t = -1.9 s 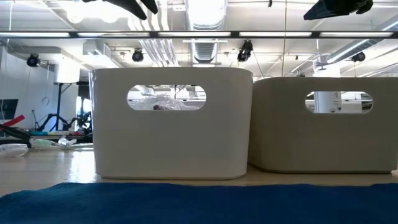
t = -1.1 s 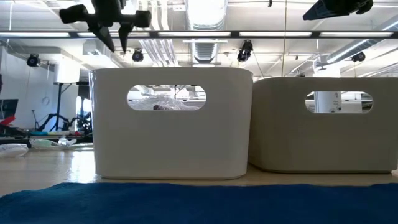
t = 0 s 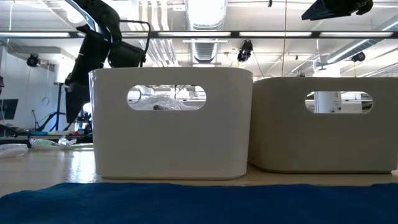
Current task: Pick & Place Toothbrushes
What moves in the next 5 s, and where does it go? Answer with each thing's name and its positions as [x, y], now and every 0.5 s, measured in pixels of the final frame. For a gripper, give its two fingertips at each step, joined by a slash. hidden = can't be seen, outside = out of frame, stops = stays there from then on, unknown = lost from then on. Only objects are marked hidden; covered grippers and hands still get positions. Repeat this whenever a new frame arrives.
blue toothbrush in clear wrapper: [61, 145] [61, 145] [61, 145] [61, 145] [61, 145] [61, 145] [62, 144] [76, 135] [86, 128] hidden [144, 15]
robot's left gripper: [70, 115]/[70, 119] [56, 124]/[45, 122] [72, 130]/[63, 131] [72, 131]/[62, 132] [76, 135]/[59, 136] [71, 141]/[54, 140] [68, 142]/[64, 142] [74, 136]/[71, 136] [90, 112]/[88, 112] [131, 60]/[129, 61] [174, 19]/[173, 22]
robot's right gripper: [302, 18]/[309, 19] [303, 18]/[309, 19] [303, 18]/[308, 19] [302, 18]/[309, 19] [302, 18]/[309, 19] [302, 18]/[309, 19] [302, 19]/[310, 19] [303, 19]/[309, 19] [303, 19]/[308, 19] [297, 19]/[304, 23] [286, 27]/[292, 34]

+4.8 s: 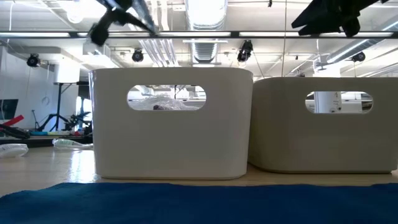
blue toothbrush in clear wrapper: [144, 15] hidden hidden hidden hidden hidden hidden hidden hidden hidden [287, 1]
robot's left gripper: [155, 29]/[154, 31] [203, 4]/[202, 7] outside outside outside outside outside outside outside [163, 14]/[169, 22] [162, 39]/[165, 35]
robot's right gripper: [292, 27]/[298, 33] [272, 11]/[275, 20] outside outside outside outside outside outside outside outside [255, 2]/[255, 3]

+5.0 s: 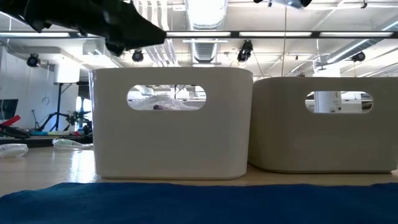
blue toothbrush in clear wrapper: [287, 1] [280, 7] [292, 24] [306, 42] hidden hidden [314, 107] [314, 106] hidden hidden hidden
robot's left gripper: [163, 40]/[166, 35] [162, 30]/[161, 25] [156, 17]/[155, 10] [156, 20]/[154, 13] [156, 21]/[154, 14] [156, 21]/[154, 15] [155, 22]/[154, 16] [155, 22]/[154, 16] [155, 22]/[154, 16] [155, 25]/[153, 19] [154, 29]/[152, 24]
robot's right gripper: [255, 1]/[255, 2] [261, 19]/[262, 20] [278, 43]/[279, 43] [291, 61]/[292, 62] [297, 79]/[298, 80] [302, 104]/[303, 105] [302, 122]/[303, 122] [294, 121]/[298, 123] [277, 92]/[288, 101] [302, 54]/[308, 58] [299, 48]/[302, 48]

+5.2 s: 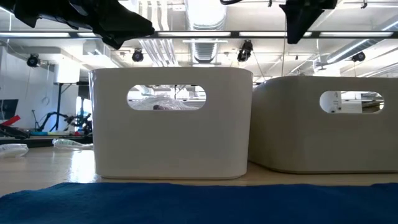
robot's left gripper: [154, 31]/[152, 25] [154, 31]/[152, 26] [154, 31]/[152, 26] [154, 31]/[152, 26] [154, 31]/[152, 26] [153, 35]/[152, 30] [128, 65]/[132, 67] [118, 88]/[120, 90] [111, 124]/[112, 127] [112, 143]/[113, 146] [111, 145]/[111, 147]
robot's right gripper: [291, 44]/[294, 44] [291, 58]/[295, 57] [292, 93]/[298, 91] [283, 114]/[289, 114] [285, 121]/[291, 121] [283, 120]/[290, 121] [283, 121]/[290, 121] [284, 121]/[289, 121] [284, 121]/[289, 121] [284, 121]/[291, 122] [286, 123]/[293, 123]

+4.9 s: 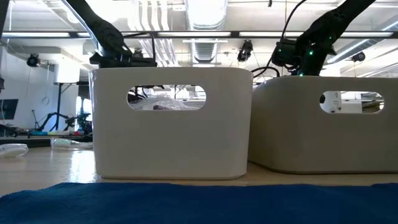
green toothbrush in clear wrapper: [87, 145] [88, 142] [88, 134] hidden [165, 30] hidden hidden hidden hidden hidden hidden
robot's left gripper: [111, 145]/[111, 147] [111, 146]/[111, 146] [109, 127]/[109, 127] [145, 71]/[146, 71] [178, 5]/[178, 3] outside outside outside outside stops
robot's right gripper: [285, 123]/[292, 123] [286, 123]/[292, 123] [287, 123]/[291, 123] [283, 104]/[285, 105] [264, 31]/[263, 34] outside outside outside outside outside outside

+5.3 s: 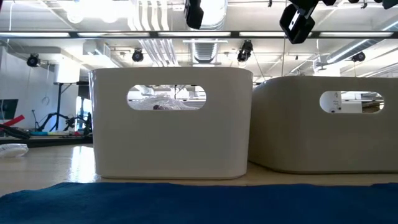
green toothbrush in clear wrapper: hidden hidden [282, 2] hidden hidden hidden hidden hidden hidden hidden [203, 5]
robot's right gripper: outside outside outside outside outside outside outside outside outside outside outside/[283, 9]

